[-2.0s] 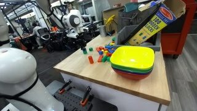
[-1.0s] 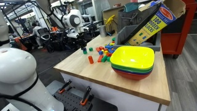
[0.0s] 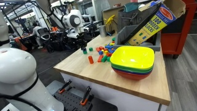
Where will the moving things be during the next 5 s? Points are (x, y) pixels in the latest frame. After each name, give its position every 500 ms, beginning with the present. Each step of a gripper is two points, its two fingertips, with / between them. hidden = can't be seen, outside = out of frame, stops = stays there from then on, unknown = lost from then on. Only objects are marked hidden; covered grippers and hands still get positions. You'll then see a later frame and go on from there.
green wooden cube: (91, 49) (91, 49) (91, 49) (91, 49) (91, 49) (90, 49) (90, 49) (89, 46) (88, 44) (86, 45) (85, 45)
gripper: (85, 50)/(83, 50) (86, 50)/(81, 49) (87, 48)/(81, 47) (89, 47)/(83, 45) (92, 47)/(86, 47) (92, 48)/(88, 48) (91, 48)/(89, 48) (91, 45)/(89, 45) (89, 43)/(87, 43) (87, 44)/(85, 44) (86, 45)/(84, 44)

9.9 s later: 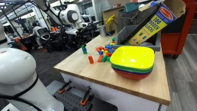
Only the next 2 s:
gripper: (85, 46)/(81, 45) (86, 45)/(80, 44) (87, 43)/(81, 42) (88, 41)/(82, 40) (86, 39)/(80, 38)

